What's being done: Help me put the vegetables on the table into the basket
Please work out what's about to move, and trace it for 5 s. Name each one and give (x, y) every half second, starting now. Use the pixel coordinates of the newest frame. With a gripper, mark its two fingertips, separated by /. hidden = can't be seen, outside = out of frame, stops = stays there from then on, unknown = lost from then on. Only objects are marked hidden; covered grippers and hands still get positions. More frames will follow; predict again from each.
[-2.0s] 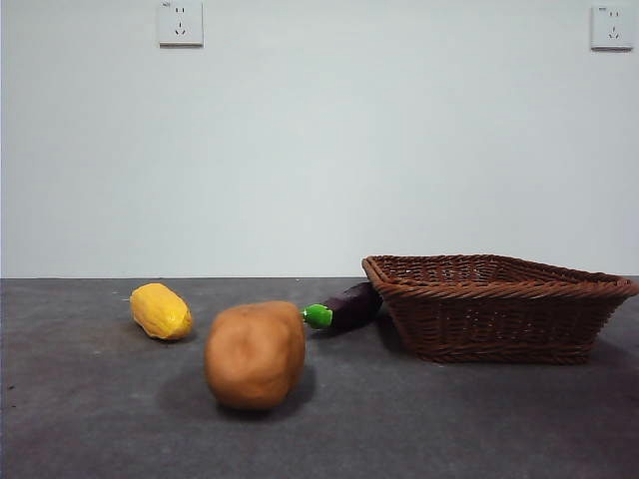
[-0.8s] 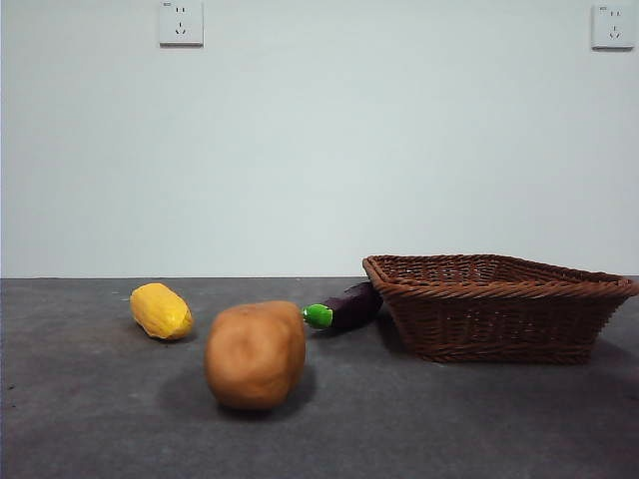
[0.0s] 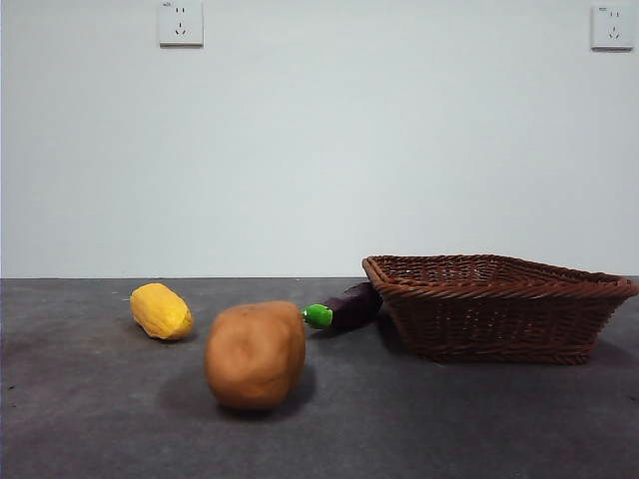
yellow corn cob: (161, 311) (161, 311) (161, 311) (161, 311) (161, 311) (161, 311) (161, 311) (161, 311) (174, 291) (271, 175) (396, 116)
brown wicker basket: (497, 307) (497, 307) (497, 307) (497, 307) (496, 305) (516, 192) (529, 137) (526, 132) (526, 134) (524, 147) (491, 144)
left gripper: outside outside (6, 270)/(10, 264) (22, 278)/(28, 269) (54, 263)/(65, 253) (121, 142)/(132, 129) (72, 252)/(168, 231) (103, 300)/(192, 289) (140, 306)/(203, 299) (252, 179)/(297, 178) (361, 115)/(417, 99)
right gripper: outside outside (539, 206)/(637, 228) (511, 252)/(600, 278) (548, 283)/(559, 284) (563, 153)/(572, 154) (582, 97)/(591, 98) (580, 89)/(589, 90) (580, 90)/(589, 91) (578, 105)/(587, 104) (534, 99)/(543, 99)

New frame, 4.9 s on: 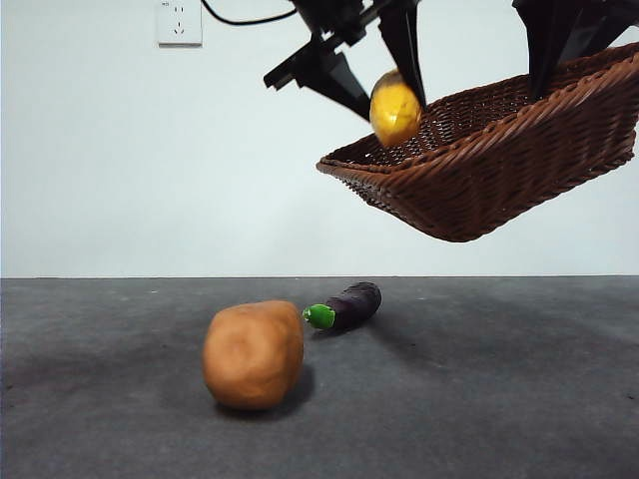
yellow corn cob: (395, 109) (397, 145) (403, 168) (446, 173) (465, 172) (459, 167) (443, 165) (364, 156) (332, 159) (417, 174) (502, 165)
brown potato: (255, 354) (255, 354) (255, 354) (255, 354) (253, 354) (250, 313) (298, 136) (368, 93) (421, 102) (490, 154) (562, 145)
brown wicker basket: (491, 144) (491, 144) (497, 145) (537, 152) (553, 152) (549, 148) (536, 145) (472, 134) (446, 134) (515, 150) (581, 151)
left gripper: (373, 122)/(424, 110) (312, 88)/(389, 59) (249, 47)/(349, 17) (180, 107)/(287, 93) (188, 322)/(308, 312) (211, 345)/(305, 341) (257, 168)/(355, 153) (326, 138)/(429, 113) (363, 102)/(469, 52) (289, 86)/(389, 31) (280, 198)/(359, 175)
right gripper: (534, 99)/(543, 99) (534, 101)/(543, 100) (540, 103)/(549, 102) (583, 109)/(592, 108) (603, 110)/(612, 109) (598, 106)/(607, 105) (584, 104)/(593, 103) (516, 94)/(526, 93) (483, 94)/(494, 93) (556, 107)/(566, 106) outside

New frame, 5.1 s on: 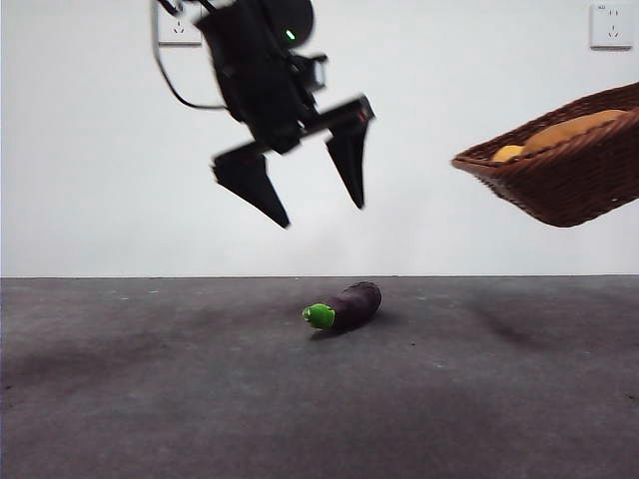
yellow corn cob: (515, 162) hidden (501, 147) (485, 180) hidden (295, 218) hidden hidden (349, 213) (403, 261) (404, 283)
brown potato: (573, 143) (567, 126) (557, 129) (551, 166) (489, 199) (372, 199) (231, 183) (228, 182) (401, 213) (458, 265) (461, 290)
purple eggplant: (344, 306) (344, 306) (343, 302) (349, 182) (403, 26) (271, 4) (229, 98) (233, 166) (394, 192) hidden hidden
brown wicker basket: (591, 151) (584, 137) (575, 138) (572, 162) (527, 203) (418, 207) (277, 202) (271, 199) (443, 218) (490, 278) (489, 306)
left gripper: (287, 227)/(361, 209) (318, 293)/(388, 282) (335, 305)/(384, 309) (340, 192)/(372, 195) outside outside (219, 95)/(280, 89) (199, 138)/(297, 70) outside outside outside
right gripper: outside outside outside (623, 121)/(632, 120) (574, 159)/(585, 159) (462, 151)/(474, 151) (355, 133)/(369, 134) (353, 130)/(367, 132) (487, 174)/(498, 174) (534, 245)/(544, 247) (538, 244)/(564, 255)

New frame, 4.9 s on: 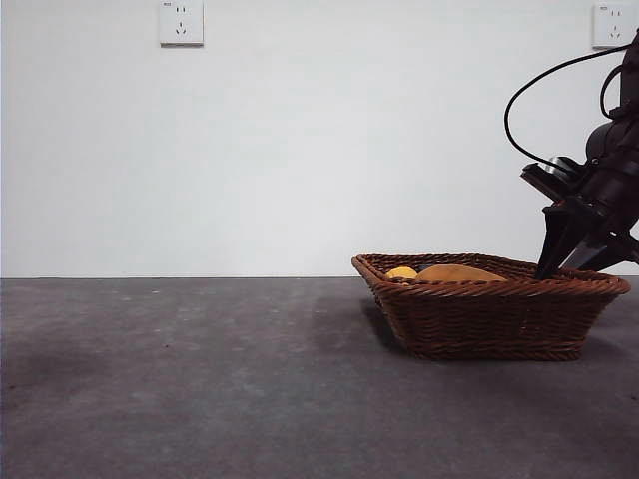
right gripper: (535, 282)/(545, 284) (546, 149)/(613, 180) outside outside outside (591, 20)/(596, 21) (589, 18)/(594, 19) (588, 18)/(593, 19) (589, 18)/(594, 19) outside outside

